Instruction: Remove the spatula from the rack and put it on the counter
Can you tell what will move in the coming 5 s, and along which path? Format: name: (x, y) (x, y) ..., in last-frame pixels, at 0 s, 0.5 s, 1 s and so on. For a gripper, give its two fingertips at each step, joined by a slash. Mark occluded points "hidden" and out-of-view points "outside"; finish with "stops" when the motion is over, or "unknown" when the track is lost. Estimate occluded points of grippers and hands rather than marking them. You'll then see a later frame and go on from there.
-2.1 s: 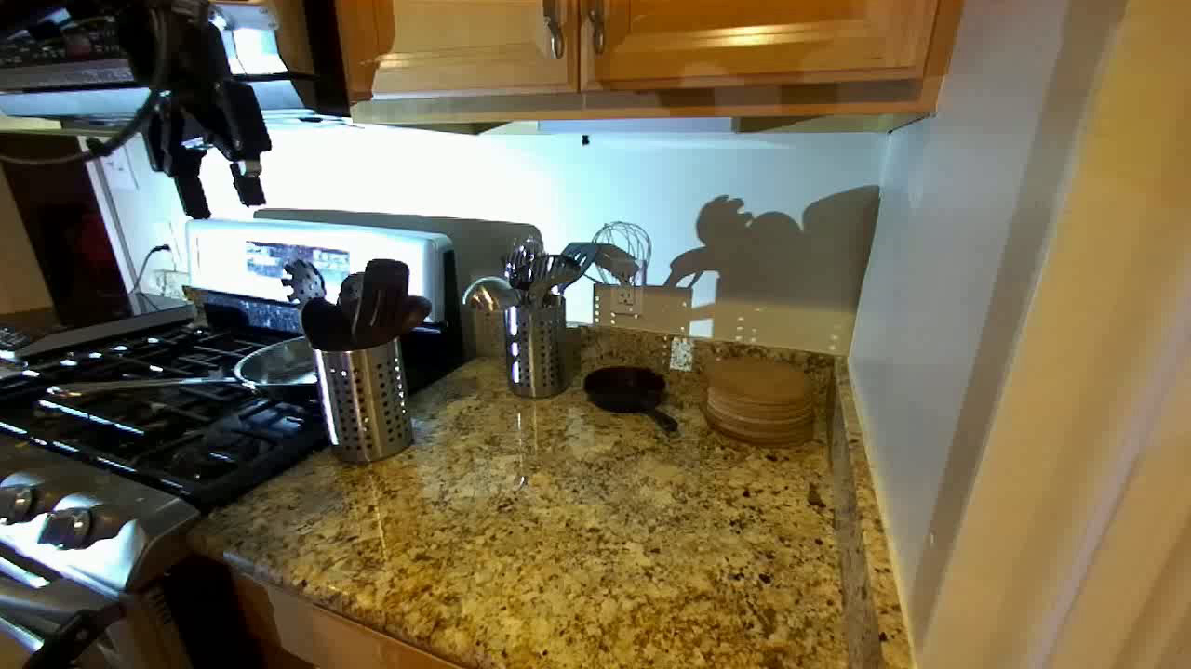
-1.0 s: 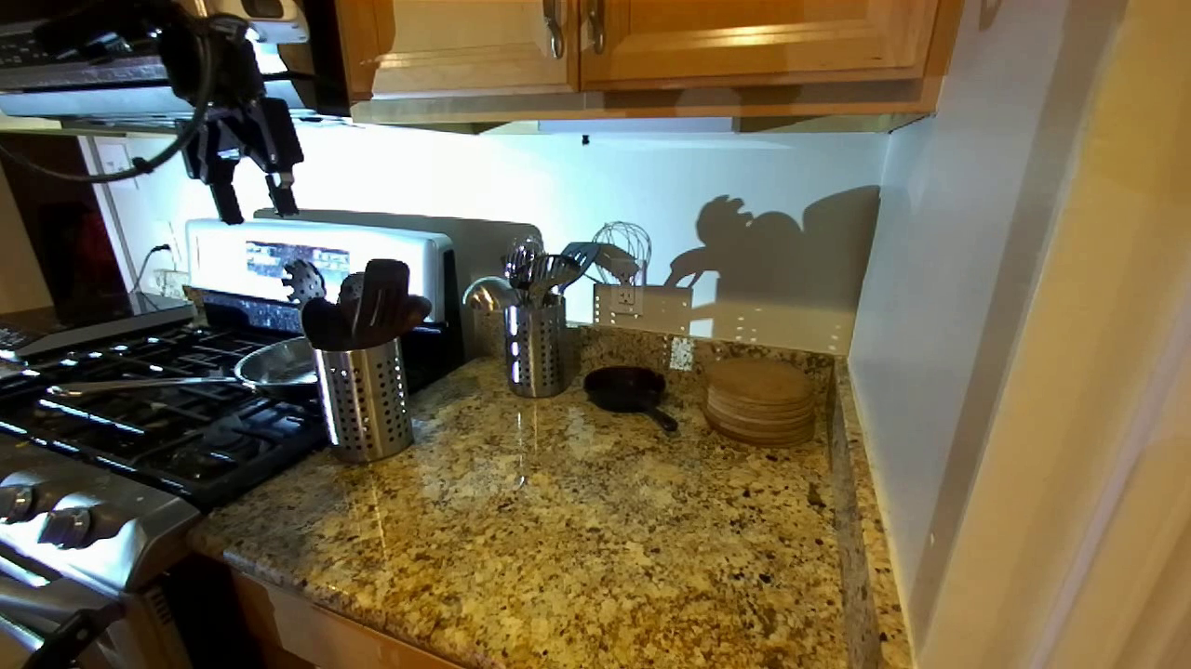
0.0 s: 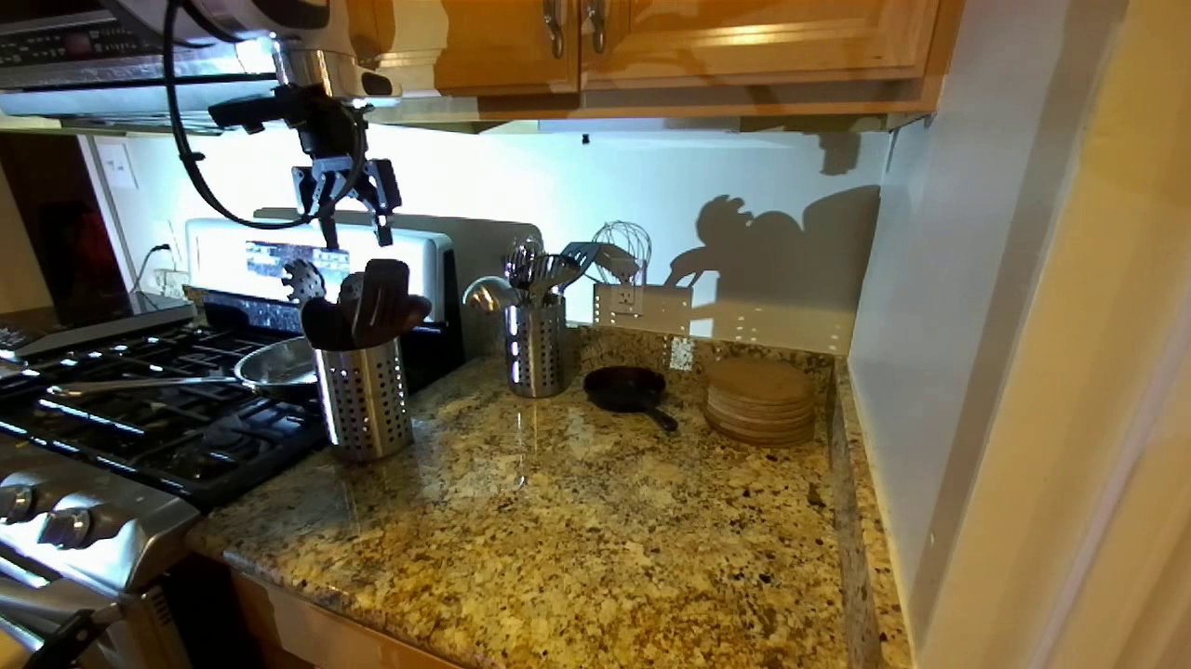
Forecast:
black spatula: (378, 338) (378, 338) (378, 338) (374, 336) (371, 333) (369, 321) (362, 310) (358, 324) (356, 333) stops
gripper: (386, 247)/(336, 248) (399, 265)/(354, 265) (403, 274)/(371, 274) (396, 276)/(379, 276) (390, 272)/(383, 271) (384, 261)/(377, 262) (373, 250)/(366, 250) (367, 269)/(359, 270) (380, 265)/(350, 269) (383, 249)/(327, 259) (369, 251)/(320, 259)

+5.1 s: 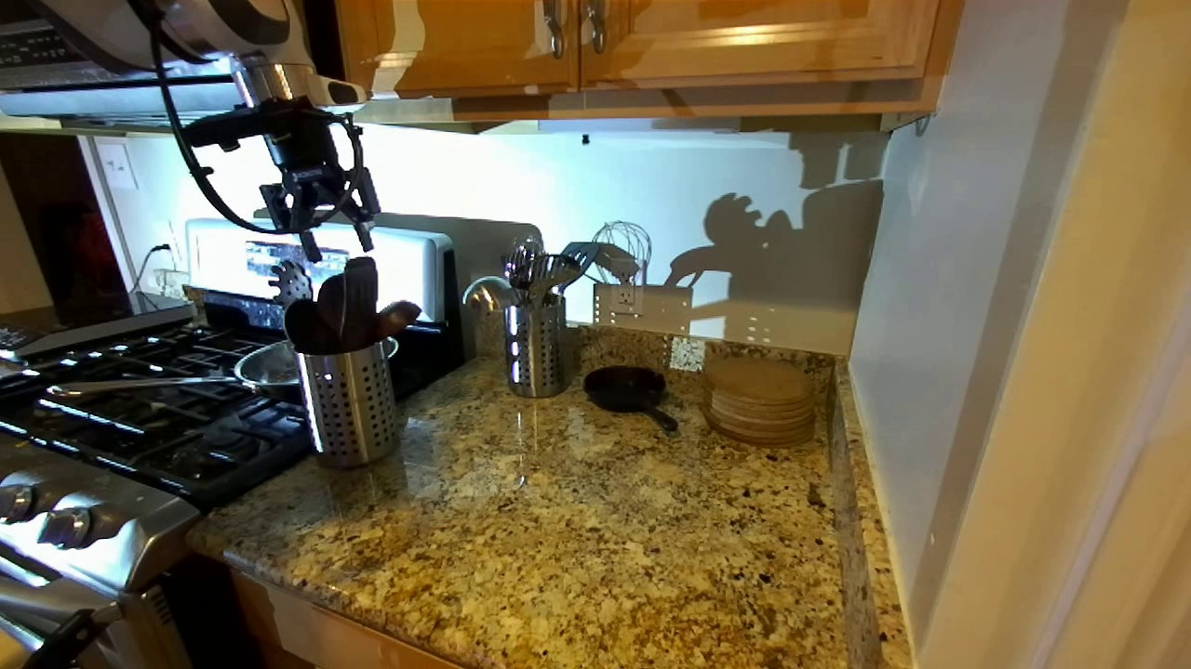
black spatula: (355, 334) (355, 334) (354, 334) (353, 334) (340, 331) (333, 334) (332, 334) (327, 308) (320, 254) (319, 184) (340, 119)
gripper: (369, 251)/(319, 259) (366, 257)/(316, 264) (362, 260)/(313, 266) (359, 261)/(310, 266) (347, 272)/(301, 275) (335, 299)/(317, 299) (331, 298)/(325, 298) (327, 280)/(321, 280) (323, 228)/(318, 229) (320, 152)/(314, 153) (339, 64)/(333, 65)

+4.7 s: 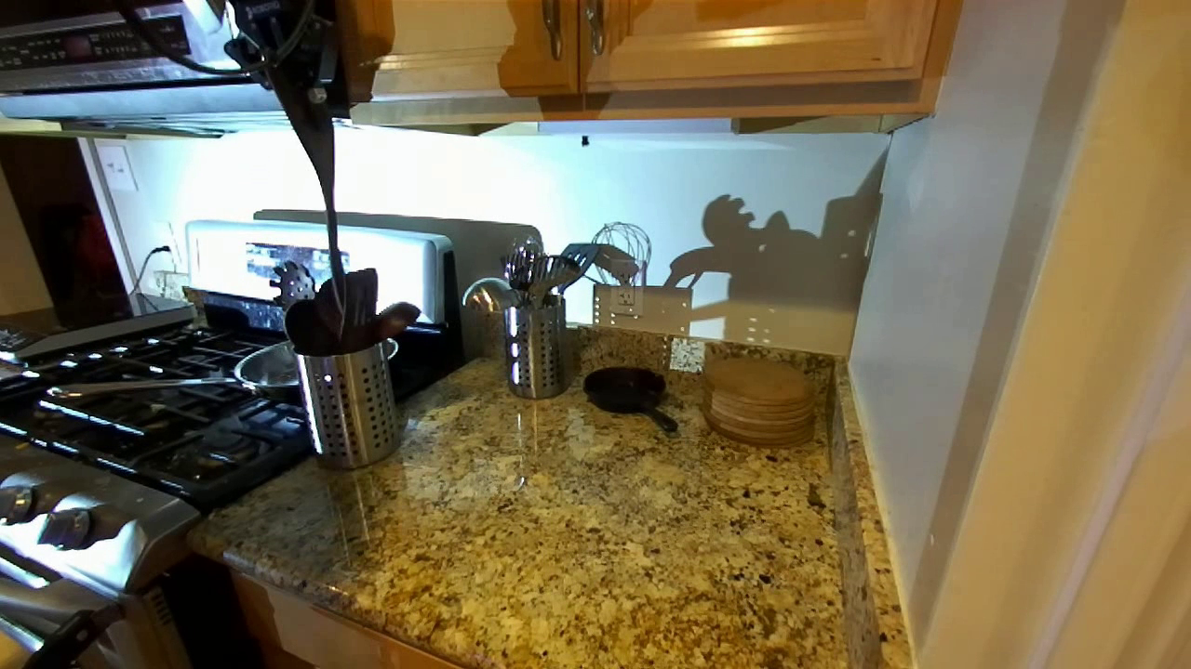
black spatula: (320, 162) (350, 97) (386, 154) (424, 220) (437, 282) (428, 339) (426, 378) (428, 387) (444, 393) (473, 419) (468, 451)
gripper: (324, 125)/(318, 126) (348, 39)/(342, 40) (396, 31)/(390, 31) (446, 148)/(439, 148) (469, 253)/(463, 252) (450, 319)/(445, 316) (457, 361)/(451, 358) (460, 374)/(454, 371) (467, 379)/(461, 376) (508, 410)/(503, 406) (528, 436)/(523, 431)

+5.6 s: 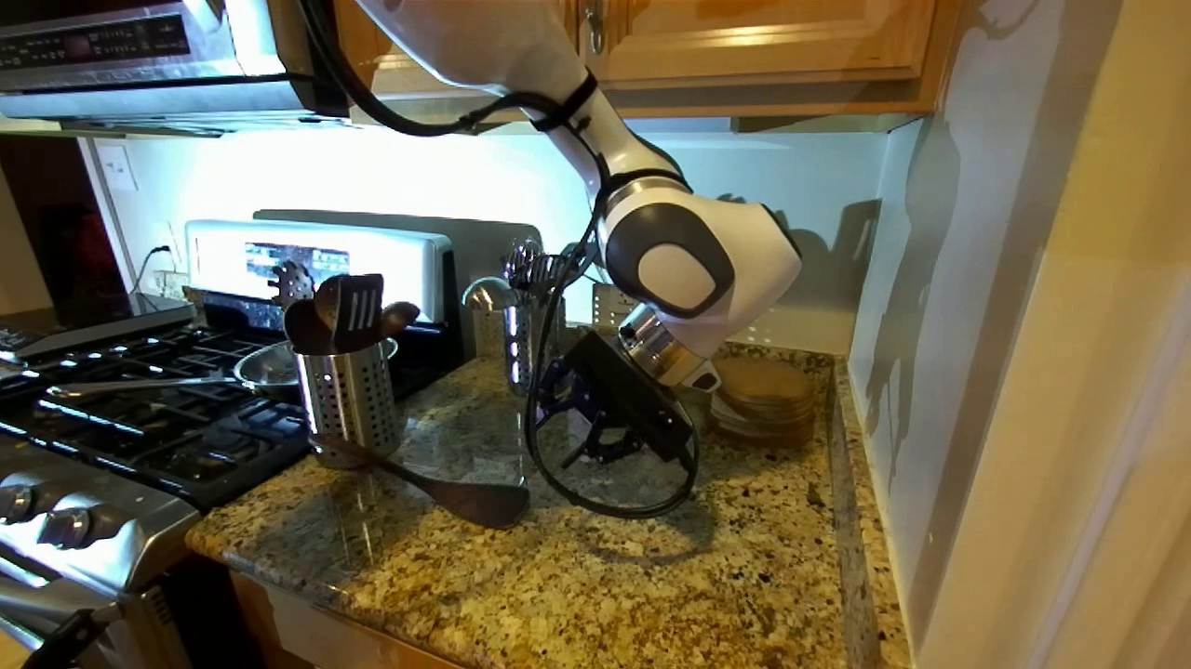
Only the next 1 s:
gripper: (563, 467)/(535, 438) (624, 449)/(565, 409) (627, 409)/(555, 383)

